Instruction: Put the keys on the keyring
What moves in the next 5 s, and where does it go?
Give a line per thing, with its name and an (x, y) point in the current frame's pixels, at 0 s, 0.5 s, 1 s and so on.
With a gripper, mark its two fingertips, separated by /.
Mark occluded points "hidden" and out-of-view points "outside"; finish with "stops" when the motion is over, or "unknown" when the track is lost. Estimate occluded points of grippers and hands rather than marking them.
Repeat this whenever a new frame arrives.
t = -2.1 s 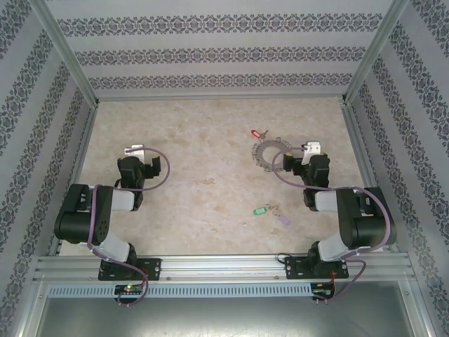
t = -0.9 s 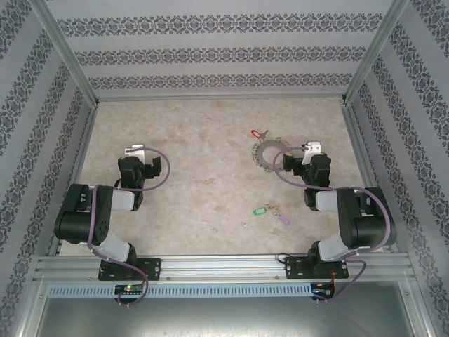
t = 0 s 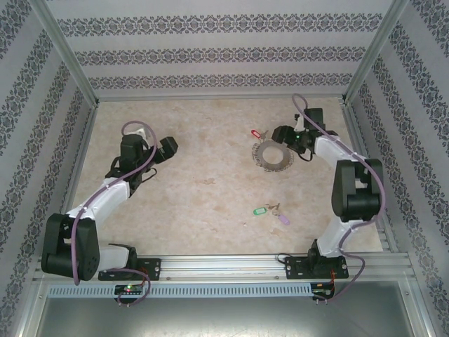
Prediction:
metal keyring disc with small rings: (272, 155) (271, 155) (256, 164) (210, 191) (204, 195) (204, 195) (201, 195) (201, 194) (200, 192) (199, 186) (201, 171)
key with red tag: (259, 134) (259, 134) (249, 141) (209, 164) (204, 171) (204, 171) (201, 171) (201, 171) (201, 170) (201, 170) hidden
robot's left gripper: (154, 150)/(173, 142) (160, 155)/(178, 147) (160, 157)/(178, 149) (167, 160)/(185, 153) (177, 177)/(193, 171) (183, 188)/(196, 184) (185, 188)/(193, 185) (185, 188)/(190, 186) (186, 184)/(187, 184) (183, 183)/(190, 180) (171, 166)/(188, 157)
robot's right gripper: (274, 137)/(287, 143) (255, 149)/(268, 154) (239, 162)/(251, 165) (205, 182)/(216, 182) (220, 181)/(230, 183) (215, 186)/(224, 188) (209, 184)/(216, 187) (212, 185)/(214, 186) (211, 183)/(214, 185) (211, 180)/(212, 180) (219, 155)/(219, 155)

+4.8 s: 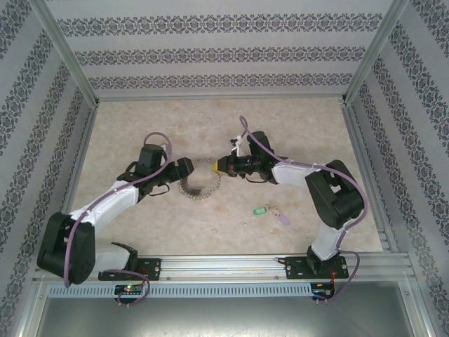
metal keyring disc with small rings: (199, 178) (203, 161) (204, 158) (196, 141) (196, 135) (199, 134) stops
key with red tag: hidden (192, 156) (194, 151) (185, 136) (185, 129) stops
robot's left gripper: (174, 173)/(191, 167) (186, 156)/(195, 149) (193, 146)/(193, 146) (177, 128)/(178, 128) (182, 124)/(183, 125) stops
robot's right gripper: (214, 168)/(214, 168) (219, 150)/(219, 150) (221, 147)/(222, 148) (258, 130)/(264, 129) (215, 172)/(218, 168) (211, 168)/(213, 164) (209, 166)/(212, 162) (209, 162)/(212, 158) stops

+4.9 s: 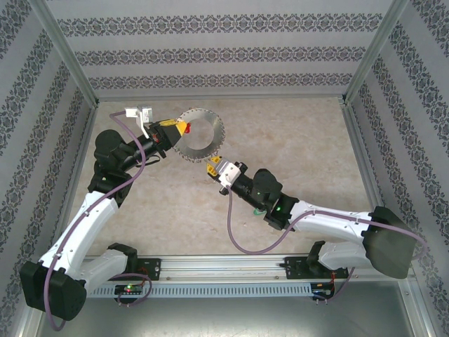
metal keyring disc with small rings: (200, 135) (200, 135) (199, 134) (199, 134) (199, 134) (201, 141) (205, 154) (217, 182) (213, 185) (209, 188) (215, 196)
key with red tag: (187, 128) (189, 127) (187, 127) (186, 127) (188, 126) hidden hidden (217, 180) hidden hidden (220, 219)
robot's left gripper: (184, 122)/(185, 123) (184, 123)/(185, 123) (183, 122)/(184, 122) (183, 122)/(184, 122) (182, 122)/(183, 122) (178, 121)/(181, 122) (174, 142)/(183, 140) (170, 157)/(181, 155) (167, 151)/(179, 150) (164, 150)/(177, 149) (184, 153)/(194, 157)
robot's right gripper: (208, 163)/(211, 160) (207, 161)/(208, 159) (205, 163)/(207, 160) (206, 159)/(210, 156) (208, 158)/(210, 156) (211, 155)/(212, 155) (223, 158)/(224, 158) (226, 166)/(227, 166) (221, 179)/(221, 179) (204, 198)/(204, 198) (218, 186)/(218, 185)

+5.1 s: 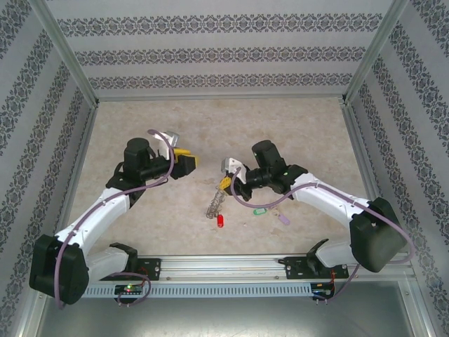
key with red tag: (220, 219) (223, 214) (224, 209) stops
robot's left gripper: (191, 153)/(199, 159) (210, 173)/(212, 184) (217, 181)/(218, 191) (221, 182)/(221, 188) stops

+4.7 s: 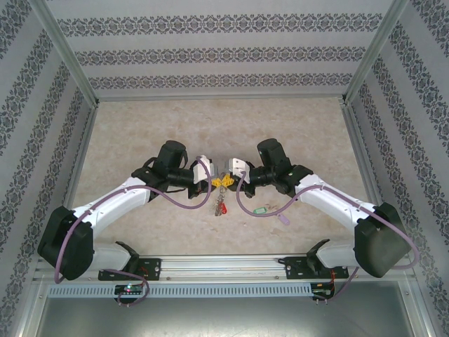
robot's right gripper: (222, 184)/(222, 184) (223, 184)/(223, 183) (226, 184)/(227, 179) (267, 178)/(273, 179) (264, 201)/(272, 203) (263, 197)/(272, 198) (262, 203)/(271, 205) (269, 203)/(269, 203) (262, 199)/(271, 200) (262, 204)/(269, 206) (264, 205)/(266, 206)

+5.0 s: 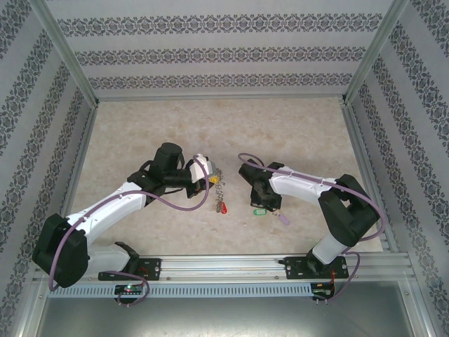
key with green tag: (262, 211) (260, 209) (258, 207) (257, 207) (257, 207) (257, 207) (257, 207) (256, 205) (246, 191) (243, 186) (235, 186)
robot's right gripper: (264, 205)/(266, 206) (262, 202)/(263, 202) (258, 199)/(262, 199) (259, 201)/(262, 201) (259, 201)/(262, 201) (259, 201)/(261, 201) (258, 202)/(261, 202) (259, 202)/(260, 202) (250, 185)/(250, 185) (240, 192)/(240, 192) (234, 182)/(234, 182)

